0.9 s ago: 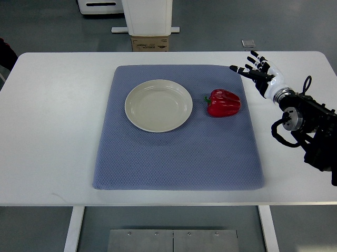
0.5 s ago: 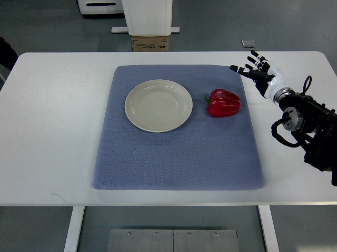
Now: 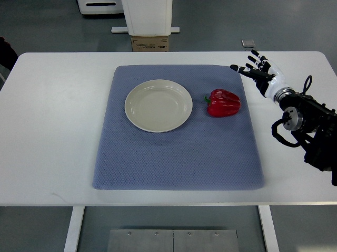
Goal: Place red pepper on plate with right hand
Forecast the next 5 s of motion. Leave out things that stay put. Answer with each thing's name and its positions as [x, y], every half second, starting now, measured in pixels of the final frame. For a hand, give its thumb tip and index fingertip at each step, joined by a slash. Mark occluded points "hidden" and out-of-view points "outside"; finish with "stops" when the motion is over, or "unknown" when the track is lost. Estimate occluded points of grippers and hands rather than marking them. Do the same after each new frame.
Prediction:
five-fingered robot hand: [231, 66]/[252, 50] [231, 67]/[252, 52] [232, 69]/[253, 53] [233, 68]/[253, 52] [232, 67]/[252, 51] [232, 67]/[251, 51] [229, 72]/[245, 51] [221, 83]/[229, 52] [213, 94]/[213, 54] [215, 104]/[211, 62] [216, 113]/[208, 71]

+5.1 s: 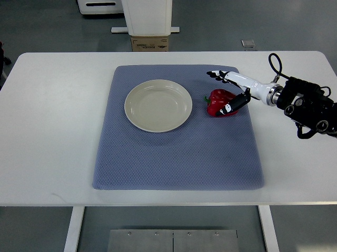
red bell pepper: [223, 103] [223, 103] [224, 101] [207, 95] [187, 88] [167, 80] [167, 89] [168, 97] [168, 104] [166, 106] [165, 106]
five-fingered robot hand: [216, 114]/[207, 73] [213, 119]/[204, 80] [214, 113]/[207, 92] [197, 106]/[190, 86] [177, 99]/[170, 79] [157, 92]/[150, 72] [157, 100]/[150, 80] [158, 108]/[151, 89] [160, 114]/[151, 87] [161, 116]/[152, 75] [158, 100]/[156, 54]

